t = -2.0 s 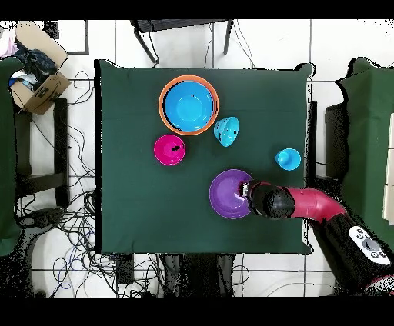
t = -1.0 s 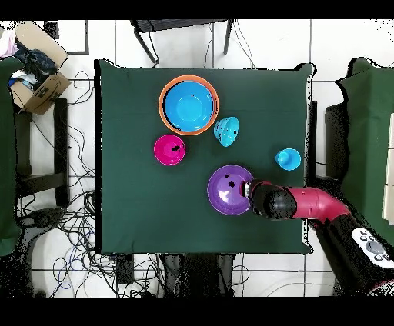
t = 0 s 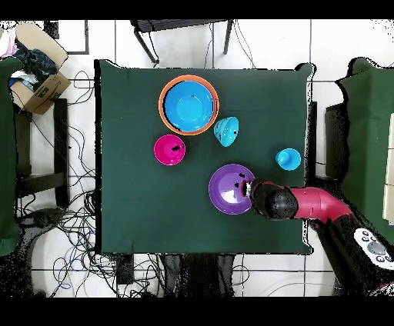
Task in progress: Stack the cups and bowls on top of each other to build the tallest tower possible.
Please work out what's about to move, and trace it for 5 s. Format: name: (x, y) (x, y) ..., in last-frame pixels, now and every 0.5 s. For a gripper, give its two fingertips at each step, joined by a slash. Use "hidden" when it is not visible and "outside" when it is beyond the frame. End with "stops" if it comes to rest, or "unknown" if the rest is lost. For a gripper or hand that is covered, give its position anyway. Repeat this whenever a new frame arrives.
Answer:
purple bowl: (233, 189) (234, 188) (236, 187) (237, 185) (235, 178) (233, 174) (225, 164) (211, 147) (199, 128) (195, 115) (190, 99)
gripper: (248, 182)/(250, 182) (250, 182)/(252, 182) (252, 181)/(253, 181) (254, 180)/(254, 180) (254, 176)/(254, 176) (253, 173)/(253, 173) (245, 164)/(245, 164) (233, 146)/(233, 146) (224, 128)/(224, 128) (220, 113)/(220, 113) (218, 98)/(218, 98)

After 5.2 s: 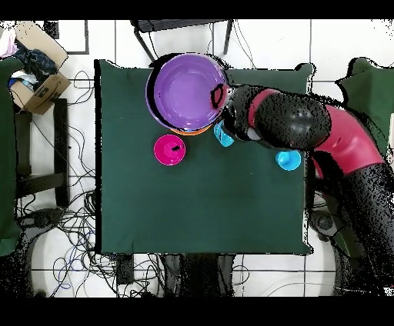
purple bowl: (188, 92) (180, 82) (185, 81) (192, 76) (194, 74) (195, 73) (195, 73) (194, 75) stops
gripper: (216, 90)/(216, 90) (209, 81)/(209, 81) (212, 80)/(212, 80) (216, 78)/(216, 78) (217, 77)/(217, 77) (218, 76)/(218, 76) (216, 78)/(216, 78) stops

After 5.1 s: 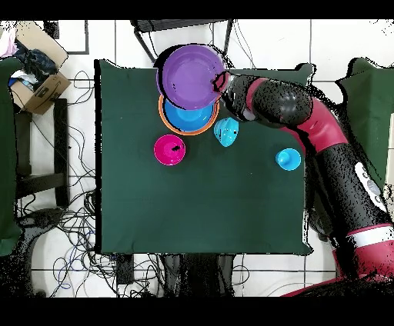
purple bowl: (193, 77) (193, 78) (193, 79) (193, 80) (192, 82) (191, 84) (191, 84) (191, 84) (191, 89) stops
gripper: (215, 80)/(215, 80) (215, 81)/(215, 81) (215, 82)/(215, 82) (215, 82)/(215, 82) (213, 84)/(213, 84) (212, 86)/(212, 86) (212, 86)/(212, 86) (212, 87)/(212, 87) (212, 91)/(212, 91) stops

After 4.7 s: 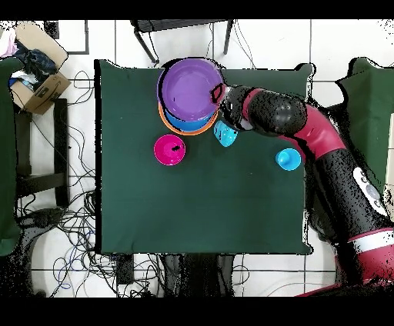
gripper: (213, 91)/(213, 91) (212, 92)/(212, 92) (212, 90)/(212, 90) (213, 89)/(213, 89) (213, 88)/(213, 88) (210, 91)/(210, 91) (207, 94)/(207, 94) (205, 96)/(205, 96) (206, 96)/(206, 96) (209, 96)/(209, 96) (211, 97)/(211, 97)

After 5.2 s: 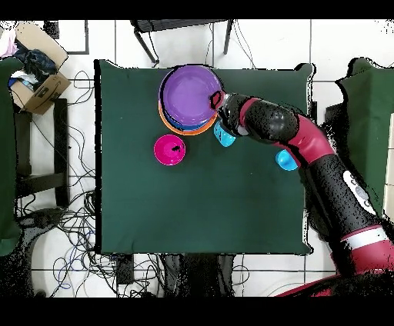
gripper: (211, 97)/(212, 97) (206, 95)/(216, 99) (206, 94)/(216, 99) (207, 94)/(217, 98) (213, 87)/(223, 92) (220, 80)/(231, 85) (251, 77)/(262, 82) (261, 79)/(273, 86) (257, 90)/(267, 96) (247, 99)/(256, 105) (236, 107)/(245, 113)

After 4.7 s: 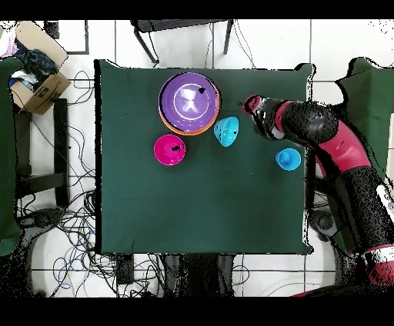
gripper: (242, 102)/(251, 108) (232, 110)/(241, 116) (230, 111)/(238, 117) (230, 110)/(238, 116) (227, 111)/(235, 117) (226, 112)/(234, 118) (226, 112)/(234, 118) (222, 114)/(229, 120) (220, 115)/(227, 121) (222, 115)/(229, 121) (226, 118)/(226, 118)

